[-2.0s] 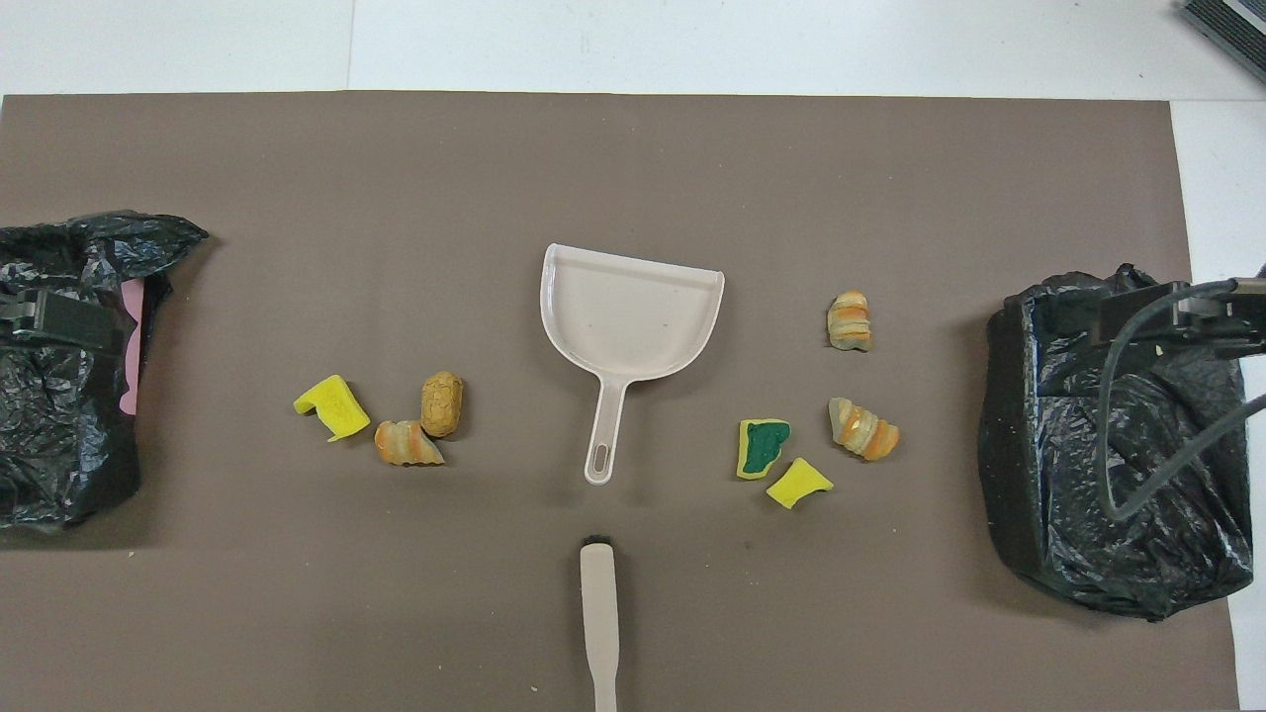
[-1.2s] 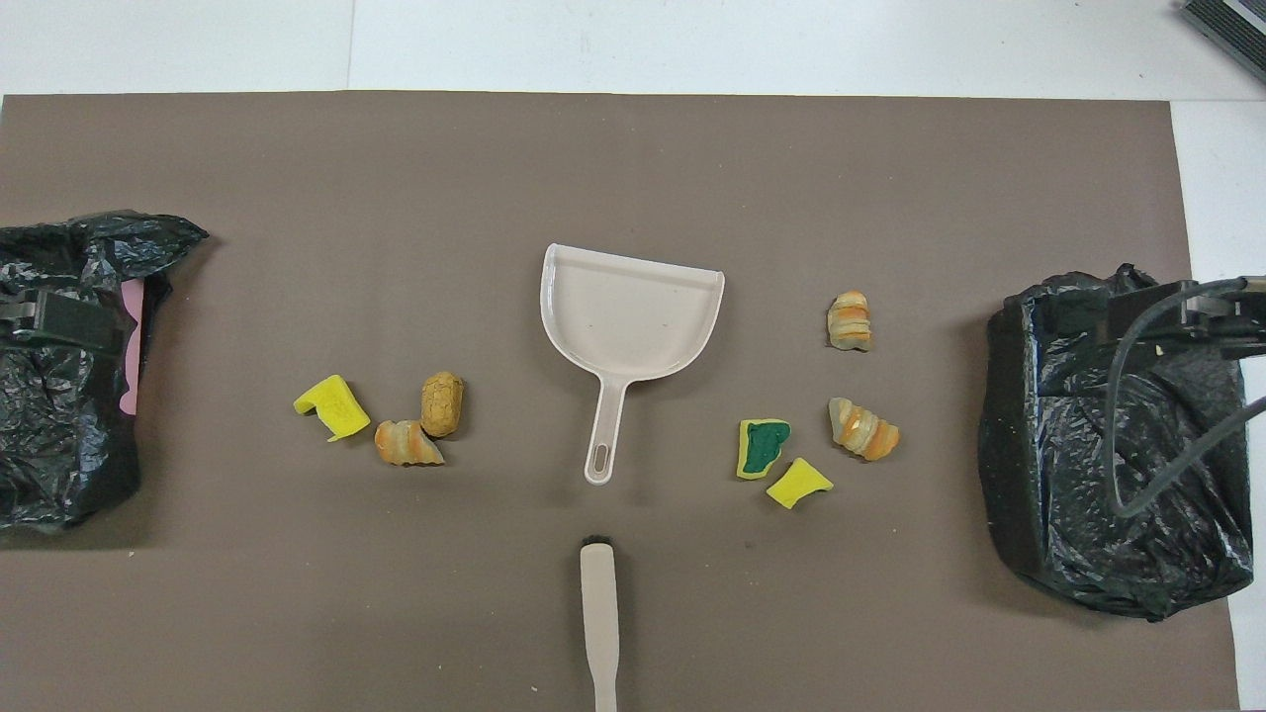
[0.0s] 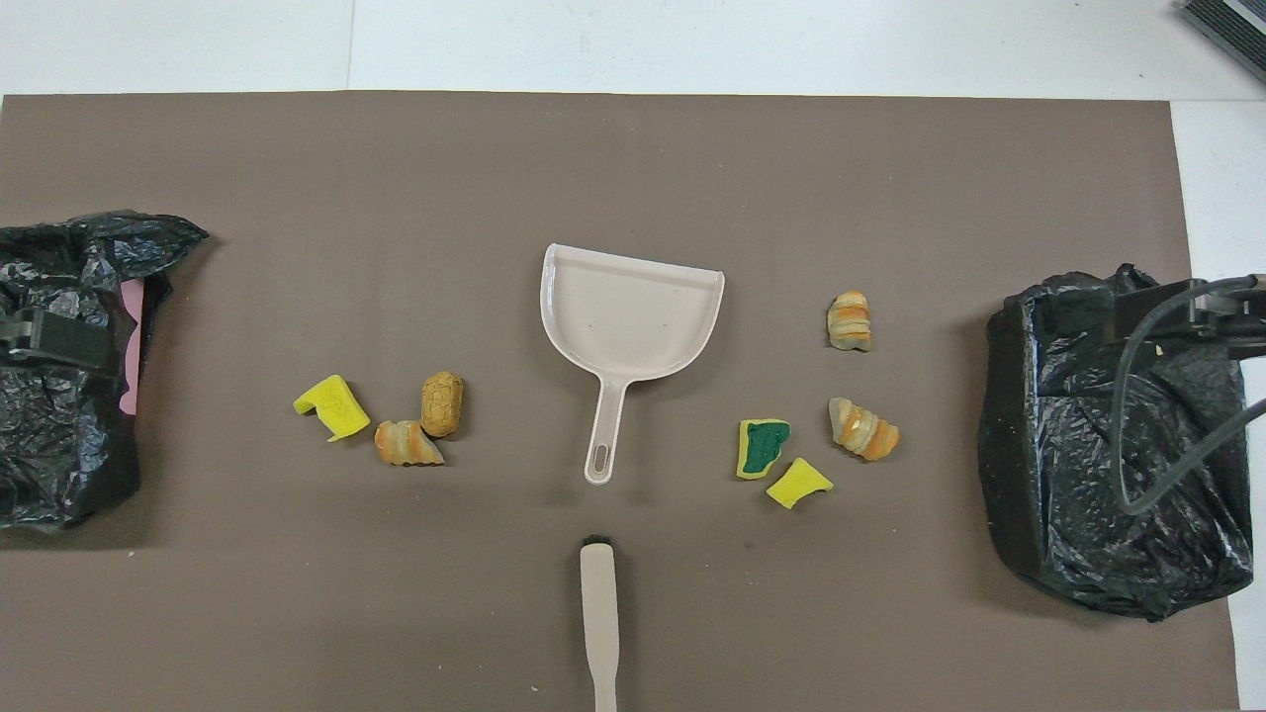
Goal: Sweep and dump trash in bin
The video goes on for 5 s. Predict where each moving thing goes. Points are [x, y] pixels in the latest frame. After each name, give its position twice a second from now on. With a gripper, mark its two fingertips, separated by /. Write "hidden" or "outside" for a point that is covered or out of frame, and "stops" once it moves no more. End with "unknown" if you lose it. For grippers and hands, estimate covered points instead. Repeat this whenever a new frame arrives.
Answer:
beige dustpan: [627, 328] [627, 328] [627, 328] [627, 328] [627, 328] [627, 328] [627, 328] [627, 328] [627, 328] [612, 320] [604, 316]
beige hand brush: [599, 633] [599, 633] [599, 633] [599, 633] [599, 633] [599, 633] [576, 636] [523, 604] [457, 561] [346, 506] [282, 487]
robot's left gripper: [109, 367]/outside [314, 472]/[219, 451] [463, 536]/[375, 515] [601, 629]/[519, 620] [626, 689]/[548, 683] [632, 703]/[571, 699] [599, 709]/[578, 710] [547, 659]/[526, 665] [489, 611]/[468, 620] [387, 546]/[365, 554] [278, 525]/[257, 533]
robot's right gripper: [1232, 339]/[1113, 328] [1238, 339]/[1119, 328] [1254, 345]/[1135, 331] [1163, 330]/[1049, 313] [908, 320]/[811, 295] [725, 339]/[643, 317] [657, 391]/[582, 378] [660, 412]/[588, 401] [635, 420]/[590, 413] [623, 415]/[599, 413] [659, 395]/[636, 404]

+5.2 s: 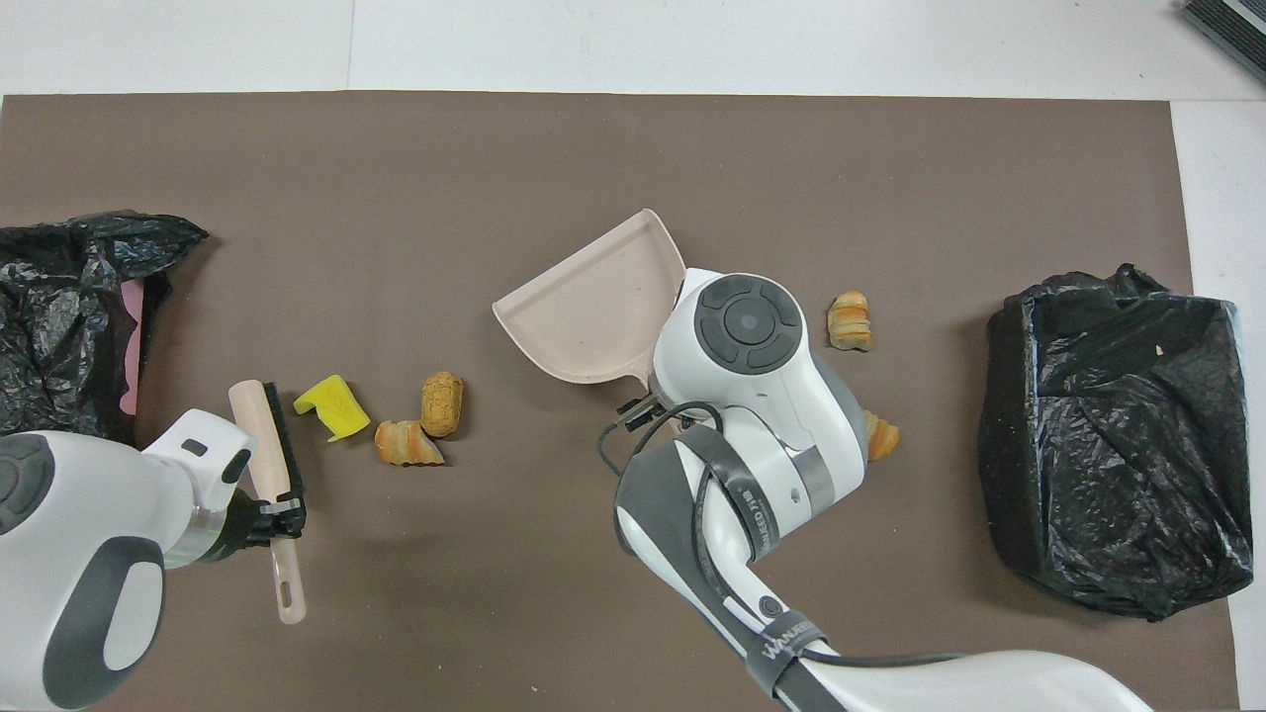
beige dustpan: [603, 316] [617, 338] [619, 354] [619, 364] [627, 387] [635, 392] [635, 392] [635, 392] [635, 392] [646, 386] [732, 337]
beige hand brush: [271, 487] [346, 483] [382, 465] [435, 461] [453, 465] [484, 467] [572, 455] [579, 436] [524, 454] [502, 502] [536, 555]
notched yellow sponge piece: [334, 405] [362, 396] [407, 388] [460, 384] [480, 386] [516, 390] [605, 386] [615, 376] [598, 376] [608, 370] [692, 318]
brown oval bread roll: [441, 401] [441, 401] [449, 407] [500, 405] [526, 417] [557, 415] [649, 413] [657, 408] [657, 407] [669, 400] [753, 353]
striped croissant piece: [405, 443] [405, 443] [423, 453] [472, 453] [490, 451] [526, 455] [617, 449] [623, 447] [621, 447] [633, 440] [713, 393]
robot's left gripper: [291, 526]/[270, 533] [371, 517]/[351, 524] [405, 500]/[385, 507] [454, 496]/[435, 501] [476, 497]/[457, 503] [506, 501]/[487, 506] [593, 492]/[575, 497] [600, 471]/[583, 477] [546, 489]/[527, 495] [518, 537]/[498, 542] [559, 600]/[538, 604]
robot's right gripper: [677, 390]/[656, 403] [714, 378]/[702, 398] [724, 376]/[716, 399] [723, 378]/[716, 401] [731, 381]/[729, 405] [736, 380]/[736, 404] [737, 380]/[736, 404] [737, 380]/[736, 404] [737, 380]/[736, 404] [745, 375]/[745, 398] [840, 324]/[839, 349]

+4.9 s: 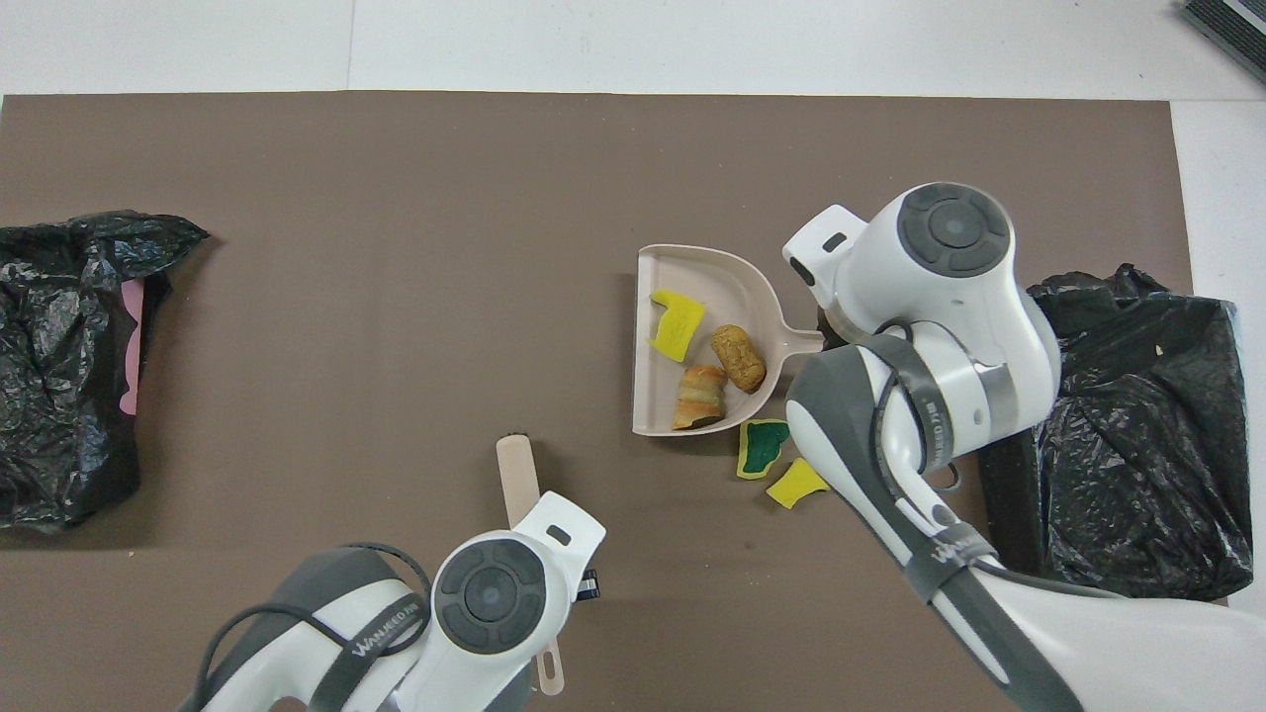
beige dustpan: [716, 340] [867, 314] [1036, 340] [1170, 399] [1238, 445] [1239, 442] [1242, 429] [1246, 414] [1241, 394] [1156, 362] [1013, 329]
beige hand brush: [530, 552] [580, 581] stops
notched yellow sponge piece: [677, 322] [825, 294] [989, 323] [1123, 382] [1190, 426] [1151, 425] [1091, 400] [1094, 386] [1110, 370] hidden hidden
brown oval bread roll: [738, 356] [886, 338] [1052, 367] [1186, 415] [1254, 452] [1207, 456] [1116, 464] [1110, 479] [1110, 479] [1110, 479] hidden
striped croissant piece: [698, 396] [838, 378] [999, 411] [1135, 467] [1206, 507] [1169, 508] [1078, 508] [1082, 506] [1082, 506] [1082, 506] hidden
robot's left gripper: [549, 590]/[528, 595] [597, 631]/[576, 635] [615, 625]/[561, 637] [547, 524]/[470, 557] [414, 429]/[326, 442] [220, 344]/[129, 346] [131, 332]/[29, 337] [156, 335]/[50, 334] [166, 341]/[58, 338] [160, 356]/[51, 354] [171, 352]/[65, 350]
robot's right gripper: [826, 327]/[825, 352] [996, 306]/[994, 333] [1187, 335]/[1187, 365] outside outside outside outside outside outside outside [1176, 324]/[1171, 359]

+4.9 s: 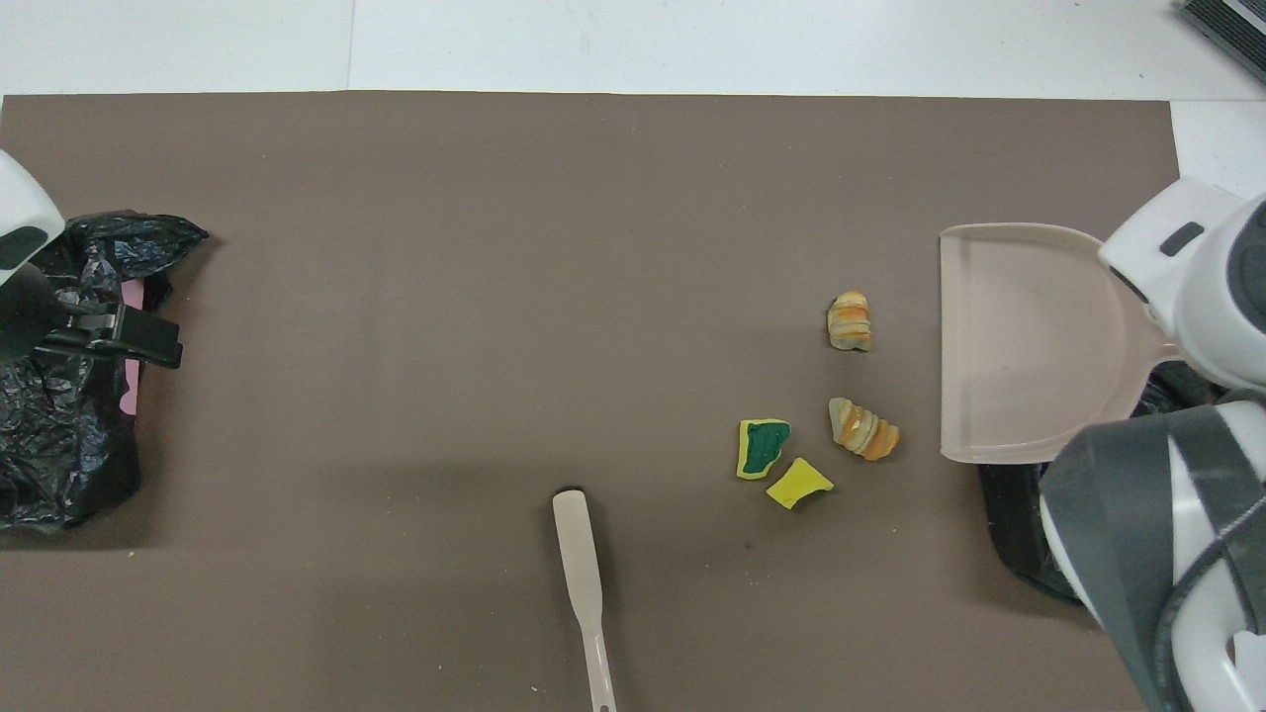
beige dustpan: [1054, 344] [889, 283] [744, 250] [635, 238] [583, 262] [566, 292] [554, 301] [548, 312] stops
robot's left gripper: [167, 354]/[59, 352] [174, 350]/[68, 349] [177, 352]/[73, 351] [180, 356]/[77, 355] [182, 355]/[78, 355] [181, 355]/[78, 354] [183, 351]/[80, 350] [199, 341]/[98, 339] [283, 324]/[191, 315] [401, 303]/[321, 296] [534, 334]/[457, 336]
robot's right gripper: [1234, 316]/[1233, 352] [1028, 325]/[1011, 355] [815, 332]/[790, 350] [681, 337]/[653, 345] [617, 363]/[591, 369] [601, 377]/[577, 381] [561, 388]/[536, 391] [570, 396]/[531, 396] [572, 382]/[514, 380] [622, 455]/[559, 456] [668, 593]/[608, 598]

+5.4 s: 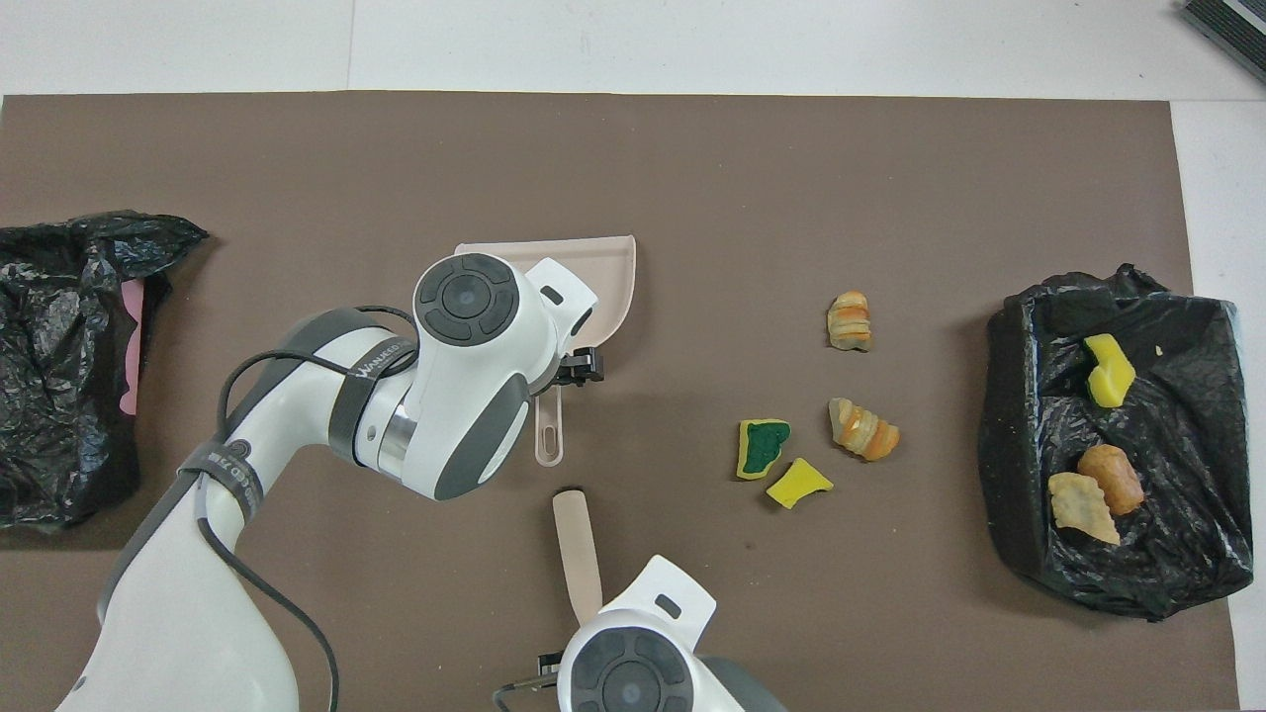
beige dustpan: [546, 316] [536, 311] [476, 280] [402, 280] [372, 330] [479, 415] [549, 452] [581, 472] [592, 476] stops
beige hand brush: [583, 589] [583, 590] [580, 594] [622, 560] [797, 489] [896, 470] [909, 485] [801, 497] [681, 513] [721, 449] [856, 347]
green and yellow sponge piece: [762, 447] [762, 447] [762, 447] [762, 447] [762, 447] [762, 447] [762, 447] [706, 462] [607, 466] [578, 470] [576, 467]
small yellow sponge wedge: [797, 483] [797, 483] [797, 483] [797, 483] [797, 483] [797, 483] [797, 483] [743, 491] [637, 501] [617, 502] [620, 497]
striped croissant piece: [863, 429] [863, 429] [863, 429] [863, 429] [863, 429] [863, 429] [863, 429] [754, 424] [648, 422] [615, 425] [613, 420]
robot's left gripper: [575, 374]/[502, 380] [551, 381]/[527, 383] [485, 354]/[459, 355] [327, 363]/[304, 350] [271, 385]/[259, 361] [373, 450]/[368, 424] [453, 485]/[447, 459] [491, 504]/[485, 479] [505, 512]/[498, 488] stops
robot's right gripper: [645, 645]/[591, 653] [618, 662]/[578, 671] [606, 671]/[586, 675] [632, 623]/[611, 625] [809, 553]/[786, 551] [915, 523]/[892, 521] [939, 549]/[917, 548] [825, 560]/[805, 562] [709, 595]/[689, 601] [755, 513]/[735, 520] [890, 404]/[870, 410]

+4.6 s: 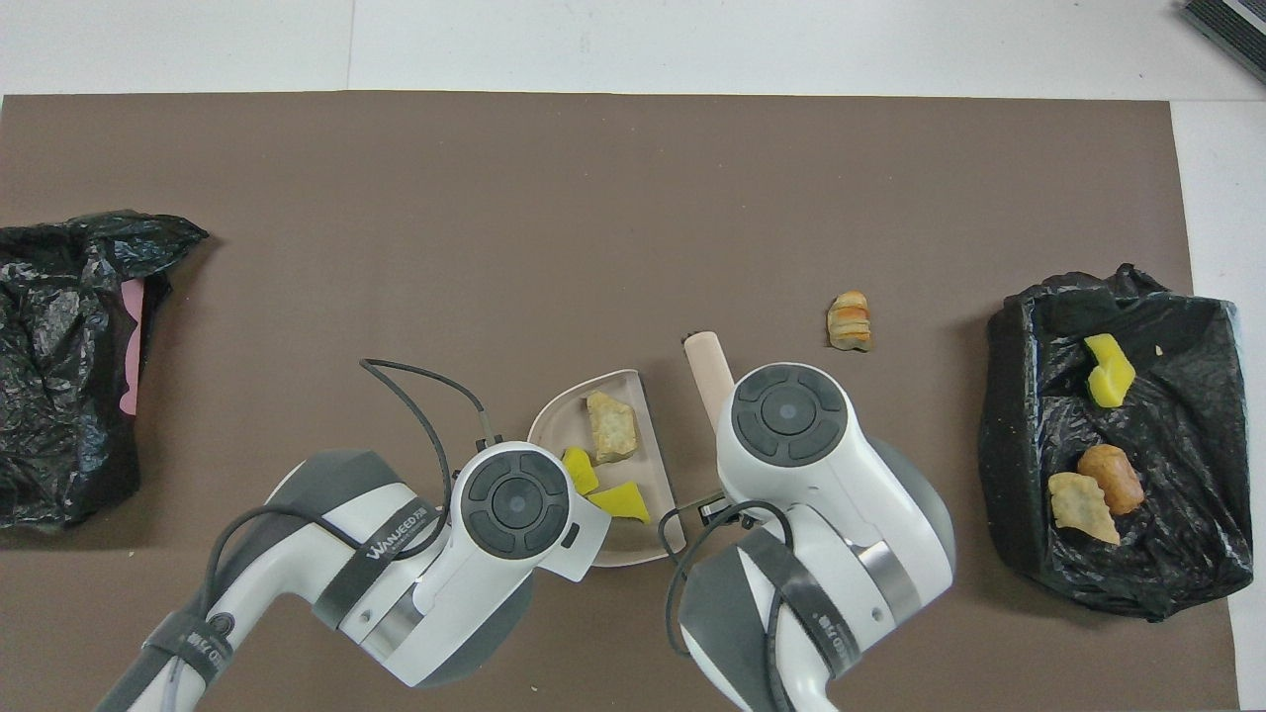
beige dustpan: [594, 477] [597, 473] [595, 465] [595, 465] [594, 464] [573, 449] [479, 405] [327, 359] [129, 356] [8, 375] hidden
beige hand brush: [734, 435] [882, 329] [895, 328] [768, 398] [656, 476] [681, 473] [699, 490] [670, 522] [608, 583] [592, 610] [597, 617]
green and yellow sponge piece: [576, 471] [576, 467] [574, 461] [572, 461] [562, 462] [543, 452] [447, 410] [293, 360] [115, 358] hidden hidden
small yellow sponge wedge: [617, 502] [621, 496] [621, 487] [621, 490] [602, 512] [581, 503] [472, 463] [315, 419] [136, 419] hidden hidden
striped croissant piece: [611, 425] [613, 419] [613, 409] [609, 409] [583, 409] [567, 398] [480, 355] [339, 304] [164, 297] hidden hidden
short striped croissant piece: [849, 320] [849, 320] [836, 327] [738, 384] [622, 474] [602, 462] [509, 424] [364, 383] [168, 379] [7, 389] hidden
robot's left gripper: [506, 512]/[499, 487] [510, 504]/[503, 480] [509, 500]/[501, 476] [511, 502]/[503, 478] [511, 503]/[503, 480] [493, 486]/[487, 462] [383, 425]/[381, 400] [209, 366]/[211, 337] outside outside outside
robot's right gripper: [775, 495]/[755, 502] [917, 386]/[896, 392] [935, 380]/[916, 386] [801, 457]/[783, 464] [699, 538]/[681, 546] [731, 540]/[710, 548] [741, 557]/[719, 564] [701, 594]/[678, 597] [627, 664]/[606, 666] [608, 700]/[587, 701] [614, 702]/[593, 703]

